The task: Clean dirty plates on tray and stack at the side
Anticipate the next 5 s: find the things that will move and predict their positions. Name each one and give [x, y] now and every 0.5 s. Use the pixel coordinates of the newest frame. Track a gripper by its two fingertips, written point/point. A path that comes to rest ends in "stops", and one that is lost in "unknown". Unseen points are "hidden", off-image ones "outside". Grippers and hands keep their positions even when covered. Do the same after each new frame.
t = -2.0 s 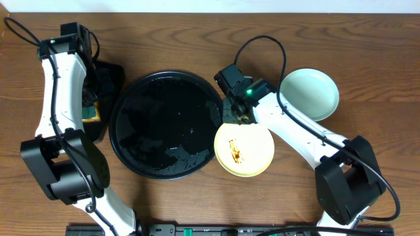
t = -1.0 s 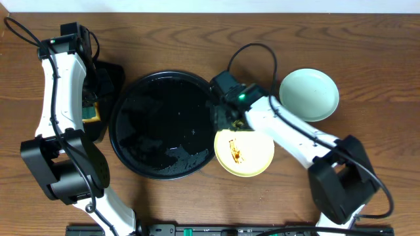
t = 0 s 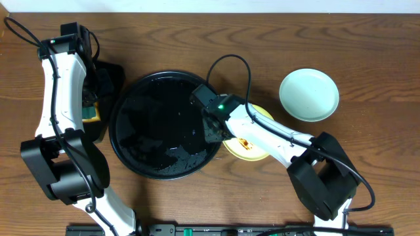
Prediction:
yellow plate: [249, 132] [227, 119] [209, 125] [205, 123] [196, 121] [191, 119] [192, 118] [193, 117] [193, 118] [198, 119] [211, 121]
round black tray: [167, 125] [167, 125] [167, 125] [167, 125] [167, 125] [167, 125] [167, 125] [167, 125] [167, 125] [172, 125] [186, 125]
robot's right gripper: [220, 132]/[220, 132] [202, 124]/[202, 124] [183, 141]/[183, 141] [181, 141]/[181, 141] [176, 140]/[176, 140] [166, 152]/[184, 128] [186, 128]/[209, 111] [209, 114]/[225, 109] [214, 125]/[231, 121] [225, 124]/[247, 121] [241, 121]/[267, 119]

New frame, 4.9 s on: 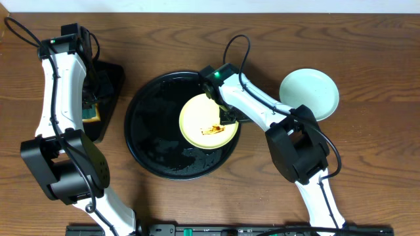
yellow plate: [208, 121] [222, 120] [227, 118] stops
round black tray: [182, 125] [196, 124] [201, 124] stops
green and yellow sponge: [90, 108] [90, 108] [90, 108] [90, 108] [93, 107] [97, 106] [100, 104] [91, 102] [93, 93] [119, 86] [155, 85]
robot's left gripper: [91, 107]/[102, 103] [91, 107]/[102, 103] [78, 106]/[88, 101] [64, 110]/[80, 101] [76, 116]/[92, 106] [83, 112]/[100, 104] [103, 105]/[104, 104] [90, 106]/[91, 105] [75, 92]/[77, 91] [117, 81]/[119, 80] [155, 87]/[157, 87]
robot's right gripper: [238, 121]/[263, 119] [254, 117]/[280, 117] [246, 116]/[273, 109] [236, 126]/[263, 113] [240, 131]/[266, 117] [238, 132]/[265, 117] [243, 130]/[260, 121] [243, 129]/[256, 122] [239, 128]/[255, 120] [232, 110]/[257, 101] [261, 95]/[282, 94]

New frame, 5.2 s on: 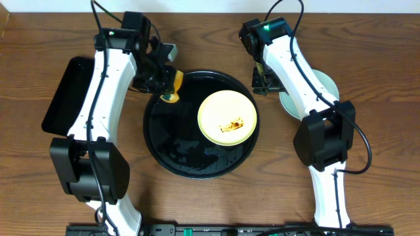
yellow plate: [227, 118] [227, 118] [227, 118] [227, 118] [224, 119] [203, 111] [178, 100] [176, 100] [174, 100] stops
round black tray: [201, 124] [201, 124] [201, 124] [201, 124] [200, 123] [193, 122] [187, 121] stops
green and yellow sponge: [171, 87] [195, 107] [211, 122] [213, 128] [207, 128] [183, 118] [163, 111] stops
robot's left gripper: [170, 91]/[171, 91] [198, 114]/[199, 114] [210, 127]/[211, 127] [212, 132]/[214, 132] [208, 134]/[210, 134] [173, 121]/[175, 121] [161, 115]/[163, 115] [163, 108]/[164, 108] [162, 112]/[163, 112] stops
robot's right gripper: [267, 94]/[288, 93] [263, 95]/[284, 95] [262, 96]/[283, 95] [262, 96]/[283, 95] [262, 96]/[284, 95] [262, 97]/[284, 95] [251, 96]/[274, 94] [218, 95]/[235, 93] [206, 102]/[224, 101] [201, 97]/[223, 96] [199, 86]/[215, 86]

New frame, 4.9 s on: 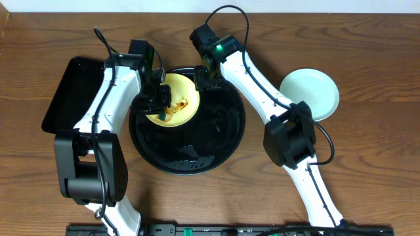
yellow plate: [171, 100] [172, 100] [174, 100] [178, 100] [186, 102] stops
green and yellow sponge: [163, 109] [163, 110] [163, 110] [183, 101] [190, 106] [194, 108] [198, 104] [206, 104] [205, 105] [191, 106] [176, 107]
robot's left gripper: [162, 112]/[163, 112] [160, 113]/[162, 113] [160, 113]/[162, 113] [181, 103]/[182, 102] [189, 110]/[190, 110] [192, 108]/[193, 107] [200, 102]/[201, 102] [210, 105]/[210, 104] [207, 108]/[208, 107] [183, 110]/[184, 110] [169, 112]/[170, 112]
robot's right gripper: [200, 87]/[217, 86] [193, 99]/[204, 98] [203, 100]/[203, 100] [208, 101]/[208, 101] [215, 101]/[215, 101] [216, 102]/[216, 102] stops

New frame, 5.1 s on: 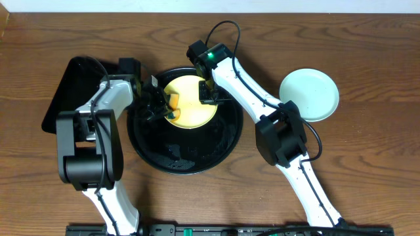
yellow plate: [189, 102] [189, 103] [190, 103] [190, 103] [190, 103] [190, 104] [185, 107] [185, 109] [193, 106] [200, 102] [200, 102]
green and yellow sponge: [173, 108] [170, 102] [184, 91] [197, 96] [200, 102] [183, 106] [162, 108] [144, 109] [141, 110] [146, 112] [142, 113]
robot's left gripper: [169, 112]/[170, 112] [146, 107]/[147, 107] [184, 95]/[185, 94] [201, 99]/[202, 99] [202, 107]/[203, 106] [180, 113]/[181, 112] [158, 115]/[159, 115] [124, 111]/[126, 110] [139, 111]/[140, 111] [142, 113]/[144, 112] [139, 114]/[141, 114]
robot's right gripper: [218, 104]/[218, 104] [219, 104]/[219, 104] [219, 104]/[219, 104] [219, 104]/[219, 104] [220, 105]/[220, 105] [220, 105]/[220, 105] [215, 107]/[215, 107] [216, 107]/[216, 107] [223, 102]/[223, 102] [220, 97]/[230, 96] [218, 106]/[232, 107]

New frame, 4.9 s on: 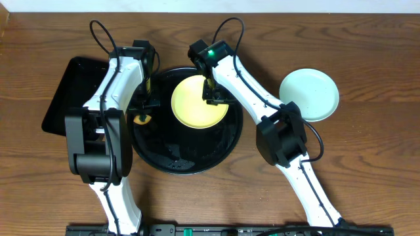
yellow plate: [200, 102] [199, 102] [195, 100] [189, 98] [184, 96] [181, 94] [181, 94] [181, 94] [181, 94] [184, 92] [186, 90]
round black tray: [185, 121] [185, 121] [182, 120] [178, 119] stops
green and yellow sponge: [142, 113] [142, 113] [142, 113] [141, 113] [125, 109] [85, 101] [86, 102] stops
robot's left gripper: [139, 114]/[141, 114] [138, 115]/[141, 114] [138, 116]/[142, 116] [138, 116]/[142, 116] [119, 103]/[121, 102] [80, 99]/[82, 98] [81, 101]/[82, 100] stops
robot's right gripper: [218, 104]/[231, 105] [216, 108]/[228, 110] [217, 101]/[217, 101] [212, 98]/[213, 98] [214, 96]/[214, 96] [209, 86]/[209, 86] [196, 88]/[196, 88] [213, 94]/[214, 95] [205, 99]/[212, 103] [200, 101]/[200, 101] [216, 78]/[216, 78]

